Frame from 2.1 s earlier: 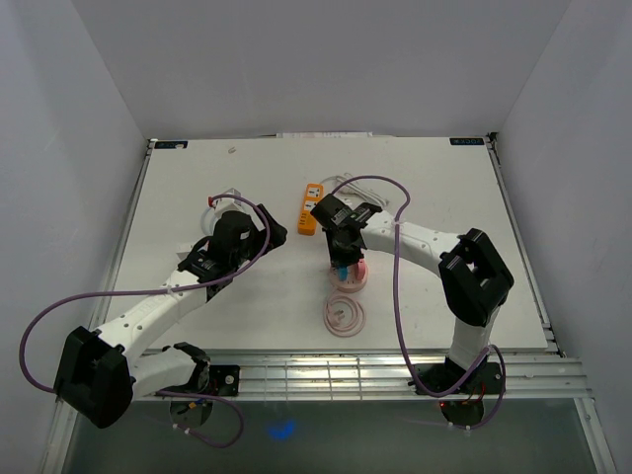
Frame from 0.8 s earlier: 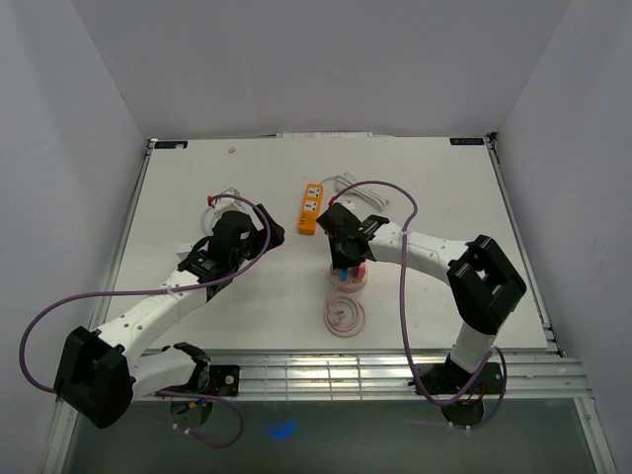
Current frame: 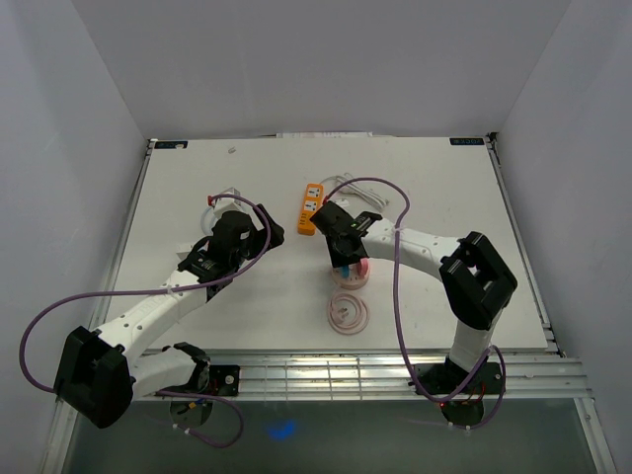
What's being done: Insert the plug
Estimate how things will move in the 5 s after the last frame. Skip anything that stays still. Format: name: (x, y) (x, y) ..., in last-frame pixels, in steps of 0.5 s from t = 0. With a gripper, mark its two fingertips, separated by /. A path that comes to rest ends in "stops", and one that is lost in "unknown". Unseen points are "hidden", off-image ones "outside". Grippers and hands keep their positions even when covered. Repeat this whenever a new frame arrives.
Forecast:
green plug adapter: hidden hidden hidden hidden (392, 235) (392, 235) (390, 231) (380, 217) (361, 191) (349, 174) (345, 177)
robot's left gripper: (254, 240)/(281, 229) (253, 240)/(281, 229) (253, 240)/(281, 229) (260, 245)/(287, 235) (289, 256)/(314, 247) (295, 255)/(320, 247) (291, 249)/(317, 242) (293, 222)/(319, 222) (311, 192)/(338, 201) (327, 179)/(356, 194) (329, 174)/(357, 188)
robot's right gripper: (341, 264)/(347, 262) (343, 269)/(357, 264) (337, 264)/(354, 258) (336, 251)/(360, 244) (387, 229)/(416, 229) (382, 234)/(407, 235) (385, 235)/(399, 236) (367, 199)/(381, 202) (352, 178)/(360, 186) (344, 171)/(350, 179) (340, 177)/(346, 185)

